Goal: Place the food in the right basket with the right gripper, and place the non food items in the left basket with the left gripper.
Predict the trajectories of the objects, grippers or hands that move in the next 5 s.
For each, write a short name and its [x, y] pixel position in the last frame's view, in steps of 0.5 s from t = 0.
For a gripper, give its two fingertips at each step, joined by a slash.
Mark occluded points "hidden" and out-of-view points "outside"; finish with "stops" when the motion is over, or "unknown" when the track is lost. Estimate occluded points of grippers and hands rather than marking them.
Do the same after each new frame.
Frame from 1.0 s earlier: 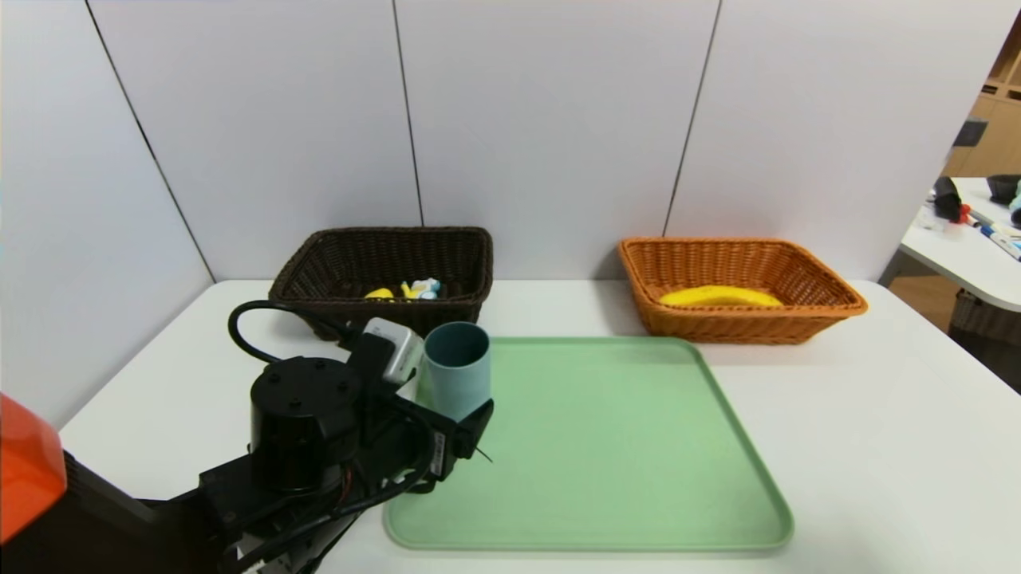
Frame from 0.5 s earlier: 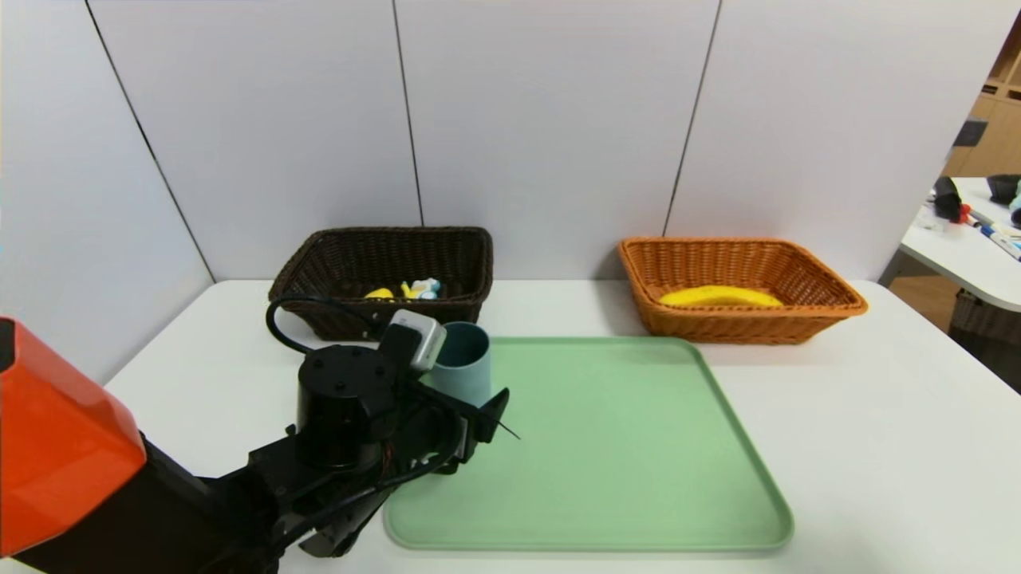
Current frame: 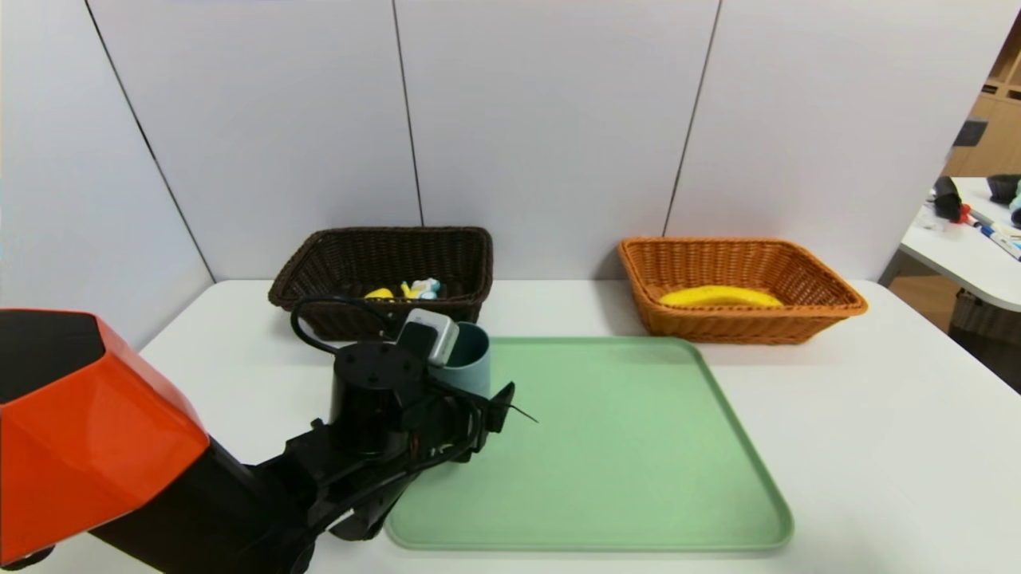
light blue cup: [458, 371] [458, 371] [458, 368] [465, 360] [455, 294] [419, 235] [392, 216] [389, 228] [384, 249] [375, 268] [372, 273]
robot's left gripper: [440, 364]/[511, 386] [436, 359]/[505, 376] [448, 360]/[496, 373] [453, 355]/[501, 367] [461, 304]/[517, 317] [386, 211]/[443, 210] [377, 230]/[426, 219] [373, 233]/[414, 209] [363, 263]/[401, 239] [356, 262]/[405, 231] [316, 206]/[384, 184]

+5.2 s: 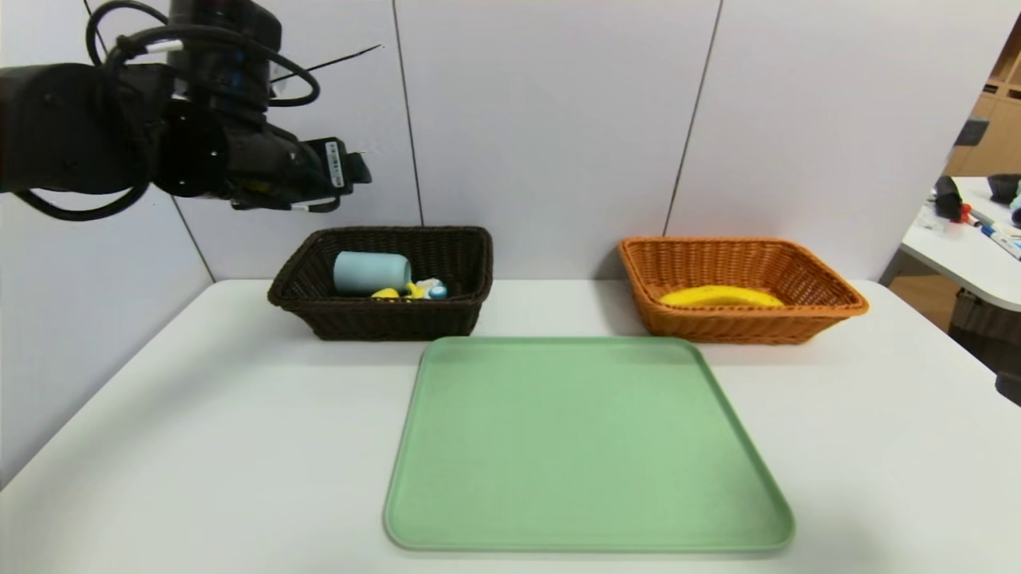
robot's left gripper: [288, 190]/[366, 178] [186, 229]/[286, 221] [1, 291]/[130, 268] outside/[46, 347] outside outside outside outside outside stops
robot's right gripper: [1007, 373]/outside [954, 371]/outside [967, 380]/outside outside outside outside outside outside outside outside outside

